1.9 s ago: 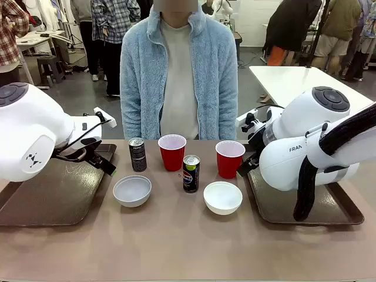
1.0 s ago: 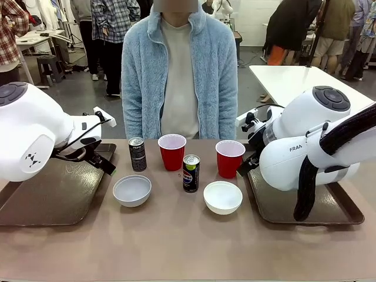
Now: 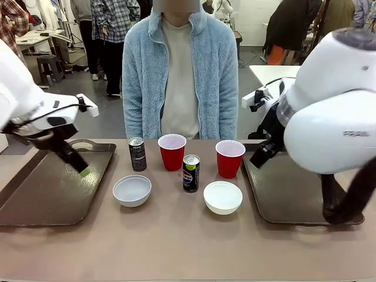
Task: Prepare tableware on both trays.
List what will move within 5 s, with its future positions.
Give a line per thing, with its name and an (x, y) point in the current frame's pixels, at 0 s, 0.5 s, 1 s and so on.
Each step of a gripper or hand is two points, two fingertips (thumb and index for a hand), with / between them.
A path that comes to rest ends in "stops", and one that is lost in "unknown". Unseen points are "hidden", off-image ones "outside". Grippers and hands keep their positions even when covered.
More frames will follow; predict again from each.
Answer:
black soda can: (137, 155) (137, 155) (137, 155) (137, 155) (137, 155) (137, 155) (137, 155) (136, 151) (139, 131) (145, 101) (98, 116)
hand on the left: outside outside outside outside outside (133, 136)/(129, 141) (144, 135)/(129, 145) (147, 143)/(129, 153) (148, 130)/(135, 136) (155, 107)/(146, 107) (107, 120)/(92, 117)
robot's left gripper: (86, 174)/(69, 159) (66, 182)/(50, 165) (64, 172)/(54, 166) (5, 139)/(6, 154) outside outside stops
robot's right gripper: (278, 151)/(255, 167) (294, 163)/(269, 181) (305, 161)/(281, 166) (351, 162)/(339, 147) outside outside outside outside/(375, 139) (336, 144)/(304, 131) (287, 169)/(253, 167) (278, 170)/(245, 167)

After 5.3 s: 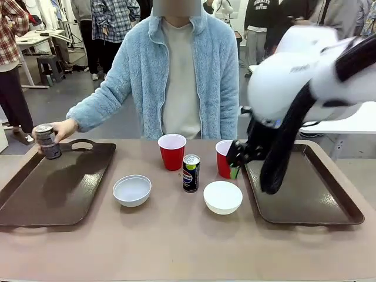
black soda can: (48, 142) (46, 150) stops
red plastic cup: (230, 159) (230, 159) (230, 159) (230, 159) (230, 159) (230, 159) (233, 157) (250, 149) (273, 152) (297, 156) (301, 156)
white bowl: (223, 197) (223, 197) (223, 197) (222, 198) (221, 198) (230, 195) (266, 168) (304, 160) (315, 183) (327, 206) (300, 183)
hand on the right: outside outside outside outside outside outside (225, 144)/(251, 150) (241, 135)/(264, 141) (263, 128)/(276, 134) (286, 121)/(288, 127) outside
robot's right gripper: (268, 176)/(236, 175) (251, 190)/(222, 190) (252, 193)/(226, 194) (236, 196)/(234, 196) (237, 196)/(233, 196) (245, 195)/(244, 195) (286, 165)/(285, 165) (324, 159)/(323, 158) (350, 208)/(348, 208) (356, 210)/(355, 210) (317, 181)/(316, 181)

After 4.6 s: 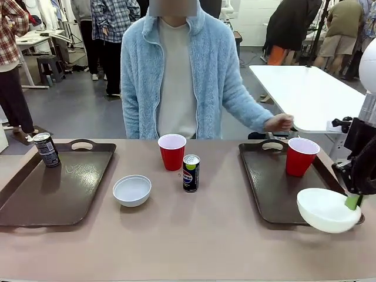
red plastic cup: (172, 152) (172, 152) (172, 152) (172, 152) (172, 152) (172, 152) (172, 152) (172, 152) (172, 152) (142, 149) (105, 145)
white bowl: (329, 210) (293, 176) (284, 166) (283, 172) (283, 184) stops
hand on the left: outside outside outside outside outside outside (146, 127)/(139, 135) (164, 140)/(158, 151) (171, 144)/(168, 155) (147, 142)/(135, 151) (117, 140)/(93, 145)
robot's left gripper: outside outside outside outside outside outside outside outside outside outside (8, 135)/outside
robot's right gripper: (353, 208)/(351, 208) (310, 176)/(309, 176) (301, 170)/(300, 169) (300, 175)/(299, 174) (314, 187)/(290, 183) (318, 181)/(290, 176) (336, 167)/(301, 164) (334, 170)/(299, 167) (334, 170)/(299, 167) (356, 175)/(325, 160) outside/(371, 149)

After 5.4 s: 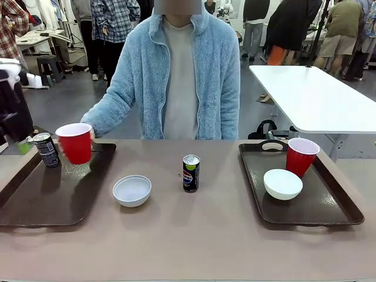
black and green Pepsi can: (191, 173) (191, 173) (191, 173) (191, 173) (191, 173) (191, 173) (191, 173) (191, 173) (188, 138) (188, 84) (218, 103)
red plastic cup: (75, 143) (69, 155) stops
light grey bowl: (132, 191) (132, 191) (132, 191) (132, 191) (132, 191) (132, 191) (132, 191) (132, 191) (132, 191) (127, 193) (95, 189)
hand on the left: (92, 139)/(59, 141) (89, 152)/(61, 148) (96, 140)/(85, 136) outside outside outside outside outside outside outside outside
hand on the right: outside outside outside outside outside outside (200, 156)/(208, 160) (179, 174)/(190, 177) (178, 138)/(185, 142) (180, 86)/(182, 88) (210, 100)/(216, 102)
robot's left gripper: (25, 152)/(3, 144) outside outside (52, 145)/(30, 143) (95, 156)/(70, 153) (116, 172)/(91, 165) (125, 192)/(100, 184) (130, 193)/(112, 188) (124, 191)/(118, 190) (119, 190)/(118, 190) (82, 183)/(81, 183)

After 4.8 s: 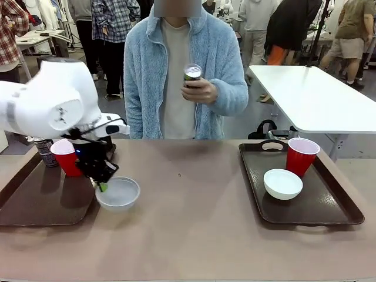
black and green Pepsi can: (192, 82) (257, 135) (267, 152) stops
light grey bowl: (117, 194) (62, 182) (53, 173) (58, 187) (60, 194) (52, 194) stops
hand on the right: (184, 82)/(185, 83) (248, 126)/(262, 131) (258, 152)/(274, 149) outside outside outside outside outside outside outside outside
robot's left gripper: (104, 189)/(103, 189) (50, 175)/(49, 175) (40, 170)/(39, 170) (45, 184)/(44, 184) (55, 187)/(36, 185) (58, 179)/(33, 177) (52, 160)/(27, 160) (44, 157)/(19, 157) (28, 160)/(2, 159) stops

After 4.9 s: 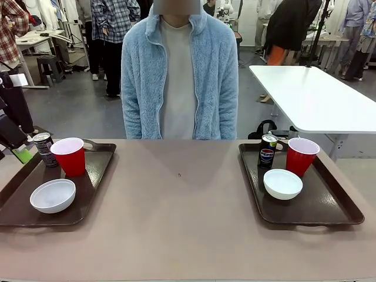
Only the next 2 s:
robot's left gripper: (27, 161)/(2, 160) (25, 154)/(1, 158) outside outside outside

